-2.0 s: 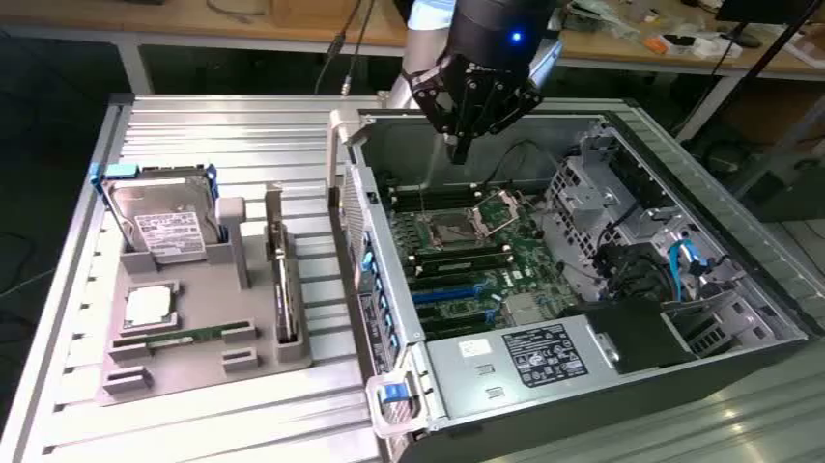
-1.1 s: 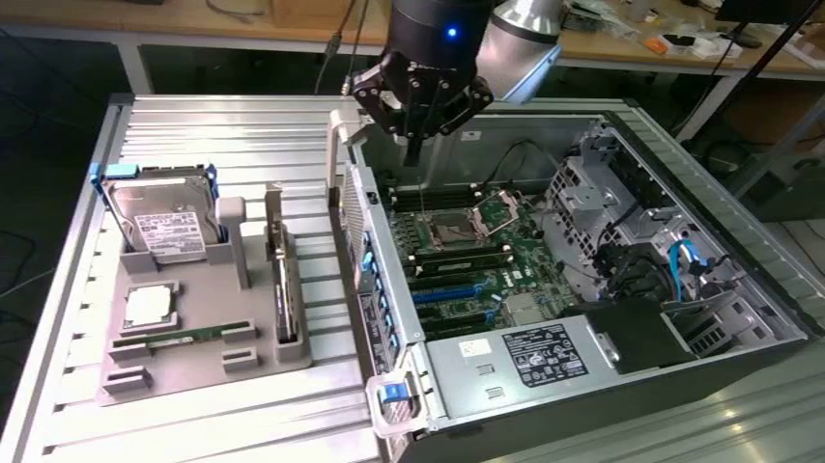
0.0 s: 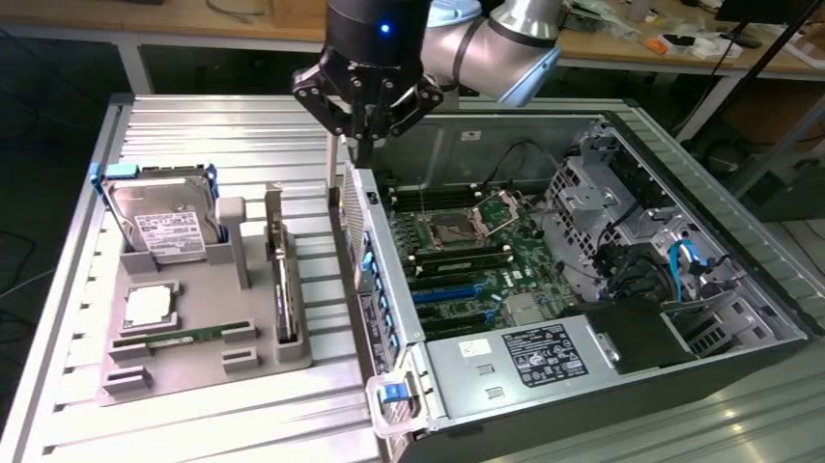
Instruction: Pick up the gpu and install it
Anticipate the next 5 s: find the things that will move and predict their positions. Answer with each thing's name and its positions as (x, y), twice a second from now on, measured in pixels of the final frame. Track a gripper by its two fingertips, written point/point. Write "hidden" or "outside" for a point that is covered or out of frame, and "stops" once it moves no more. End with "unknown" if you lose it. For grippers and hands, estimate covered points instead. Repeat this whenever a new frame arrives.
gripper: (362, 161)/(362, 162) (330, 163)/(329, 163) (305, 165)/(305, 165) (281, 167)/(280, 167) (268, 168)/(267, 168) (271, 168)/(265, 168) (281, 167)/(254, 168) (288, 168)/(245, 170) (285, 171)/(242, 175) (285, 179)/(244, 184) (285, 185)/(245, 190)

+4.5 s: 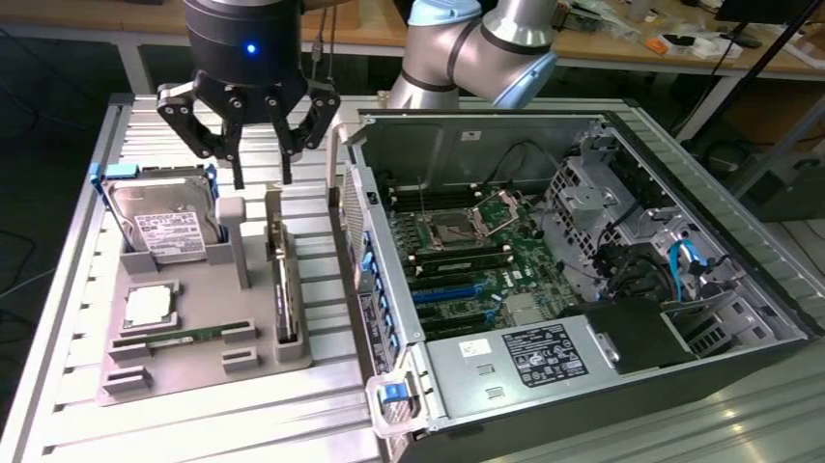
gripper: (285, 179)/(244, 184) (285, 185)/(245, 190) (285, 192)/(245, 197) (284, 199)/(244, 205) (284, 213)/(244, 219) (285, 226)/(245, 232) (286, 238)/(247, 245) (289, 247)/(250, 253) (295, 253)/(257, 260) (297, 260)/(260, 267) (299, 267)/(261, 273)

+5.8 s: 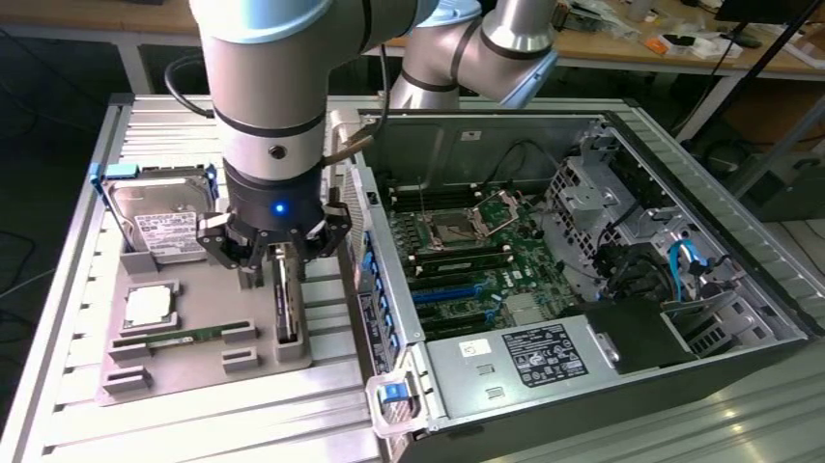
gripper: (302, 274)/(265, 279) (304, 277)/(268, 282) (305, 280)/(270, 284) (306, 284)/(271, 288) (304, 284)/(274, 287) (297, 285)/(281, 287) (296, 285)/(281, 286) (296, 283)/(281, 285) (296, 279)/(280, 281) (296, 275)/(280, 277) (295, 271)/(279, 273)

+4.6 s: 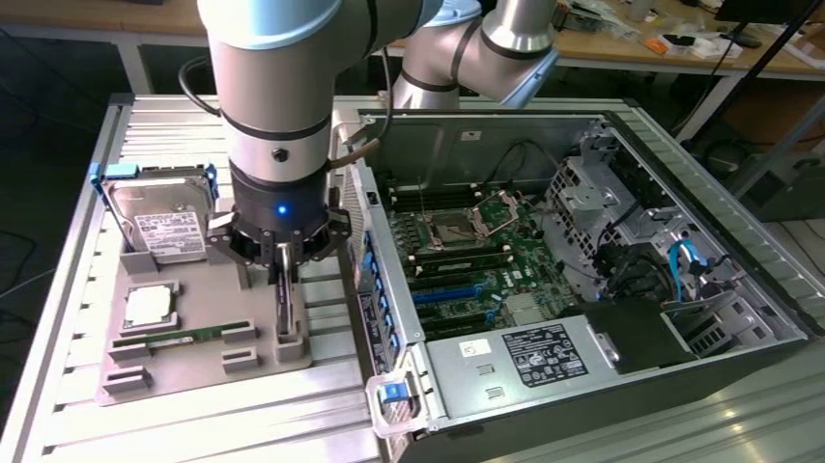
graphics card: (282, 270) (282, 265) (282, 260) (282, 253) (281, 246) (280, 237) (280, 227) (279, 218) (278, 209) (278, 199) (278, 186)
gripper: (296, 275)/(280, 276) (295, 270)/(279, 272) (295, 264)/(279, 265) (294, 257)/(277, 258) (294, 249)/(277, 251) (293, 241)/(276, 242) (293, 233)/(275, 234) (292, 224)/(274, 225) (291, 213)/(272, 214) (291, 203)/(271, 204) (290, 190)/(270, 190)

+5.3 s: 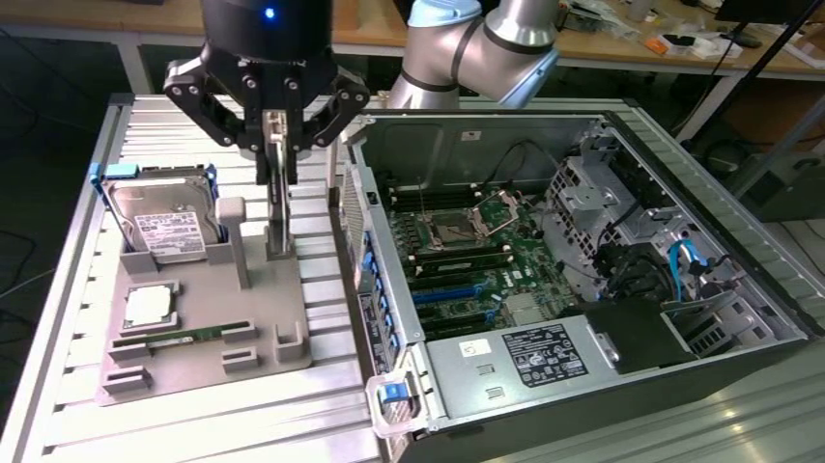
graphics card: (277, 177) (276, 162) (276, 150) (287, 143) (313, 142) (336, 141) (358, 143) (379, 144) (399, 146) (419, 147) (440, 147)
gripper: (289, 177)/(268, 178) (288, 156)/(266, 156) (287, 142)/(264, 142) (302, 139)/(279, 139) (325, 140)/(303, 140) (349, 140)/(327, 140) (371, 140)/(350, 140) (393, 140)/(373, 140) (415, 140)/(396, 140) (435, 140)/(416, 139) (454, 140)/(436, 139)

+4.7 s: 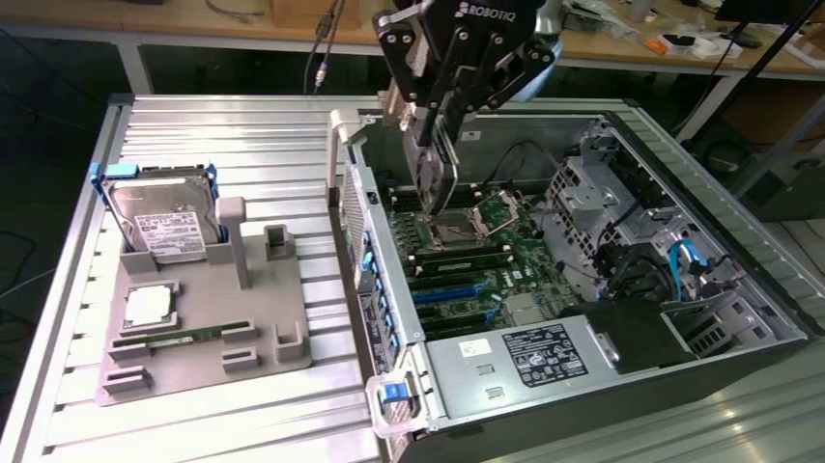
graphics card: (427, 148) (449, 147) (468, 147) (475, 147) (481, 147) (488, 147) stops
gripper: (443, 140)/(424, 139) (465, 139)/(447, 139) (486, 139)/(468, 138) (499, 138)/(482, 138) (503, 139)/(487, 139) (509, 140)/(493, 141) (514, 140)/(499, 142) (513, 141)/(498, 144) stops

